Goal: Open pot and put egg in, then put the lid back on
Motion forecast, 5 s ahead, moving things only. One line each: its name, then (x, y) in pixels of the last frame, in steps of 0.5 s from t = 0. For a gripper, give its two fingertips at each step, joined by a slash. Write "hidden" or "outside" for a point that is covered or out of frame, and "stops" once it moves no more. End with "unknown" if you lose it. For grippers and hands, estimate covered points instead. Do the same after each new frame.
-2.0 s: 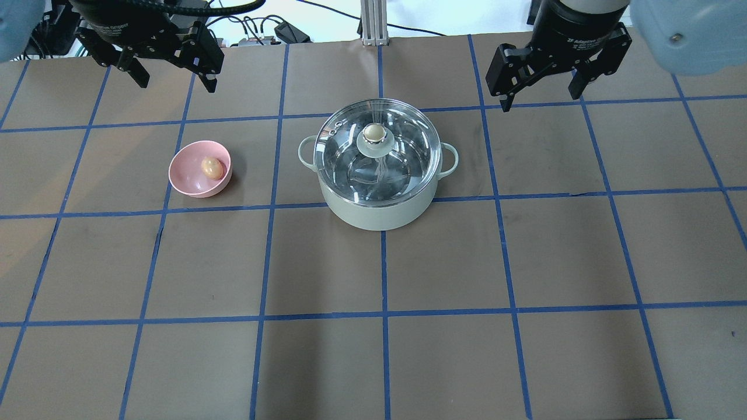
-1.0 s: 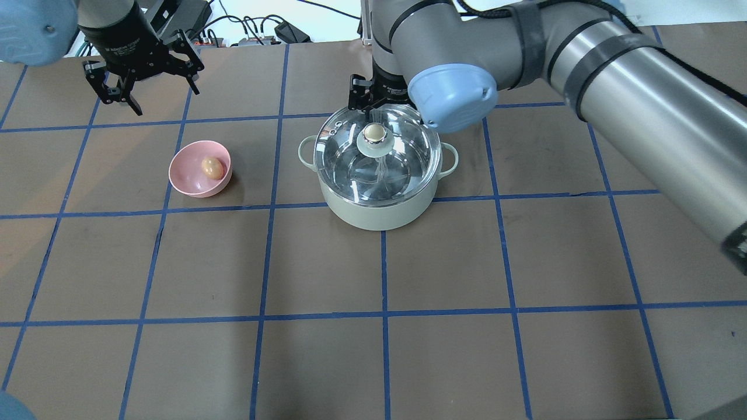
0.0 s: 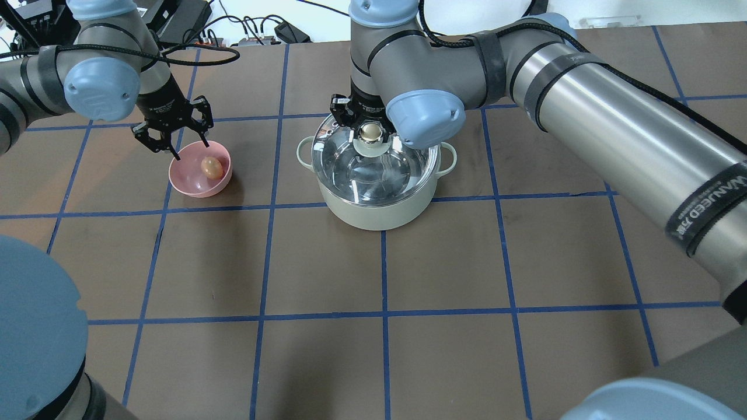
glass pot lid: (376, 152) (425, 131) (474, 110) (524, 93) (572, 90) (577, 99) (580, 103) (582, 103) (581, 103) stops
brown egg: (212, 168) (212, 168) (212, 168) (212, 169) (210, 170) (208, 172) (209, 174) (206, 171) (199, 158) (216, 149) (282, 146)
robot's left gripper: (178, 157)/(205, 144) (182, 163)/(207, 151) (185, 167)/(210, 155) (190, 172)/(213, 161) (193, 174)/(214, 164) (193, 177)/(217, 166) (195, 179)/(218, 168) (196, 178)/(215, 170) (186, 174)/(205, 165) (205, 146)/(225, 136) (295, 133)/(315, 120)
robot's right gripper: (348, 134)/(384, 140) (354, 131)/(379, 135) (403, 95)/(431, 98) (526, 76)/(555, 74) (554, 81)/(583, 78) (555, 88)/(584, 85) (558, 89)/(587, 86) (560, 89)/(588, 85) (559, 89)/(588, 85) (557, 91)/(586, 87) (553, 93)/(581, 90)

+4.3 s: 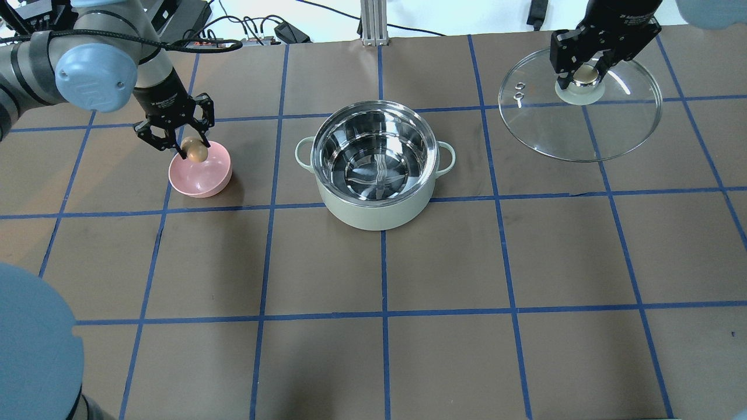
glass pot lid: (580, 104) (577, 105) (573, 106) (571, 106) (571, 106) (560, 107) (501, 112) (413, 126) (377, 140) (373, 148) (374, 152)
brown egg: (195, 149) (260, 147) (326, 144) (374, 149) (375, 164) (371, 161) stops
robot's left gripper: (187, 155)/(208, 144) (263, 135)/(284, 123) (340, 135)/(360, 122) (366, 155)/(384, 143) (356, 157)/(389, 136) (304, 126)/(350, 113) (220, 95)/(273, 90) (191, 91)/(250, 89) (170, 104)/(228, 99) (166, 123)/(223, 120) (166, 132)/(224, 129)
robot's right gripper: (558, 91)/(586, 87) (555, 93)/(584, 89) (550, 93)/(578, 90) (549, 93)/(577, 91) (549, 94)/(577, 91) (548, 93)/(577, 90) (491, 93)/(521, 94) (385, 102)/(412, 107) (358, 117)/(384, 122) (356, 128)/(381, 133) (356, 131)/(381, 136)

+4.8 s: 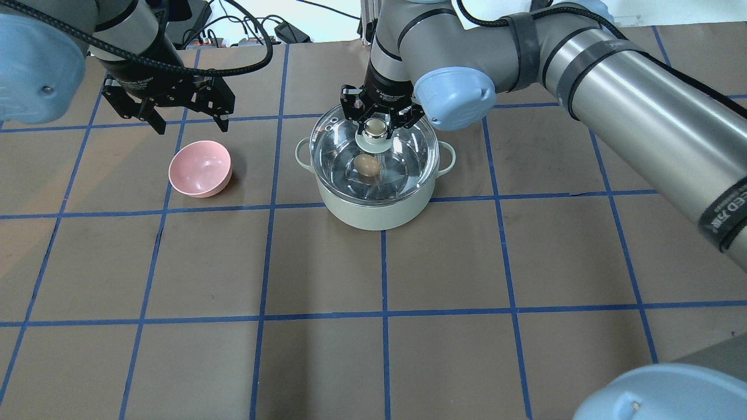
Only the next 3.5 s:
robot's right gripper: (356, 131)/(381, 136) (356, 132)/(381, 137) (353, 131)/(388, 137) (397, 99)/(447, 101) (511, 83)/(569, 77) (526, 91)/(587, 84) (499, 100)/(561, 91) (488, 102)/(550, 95)

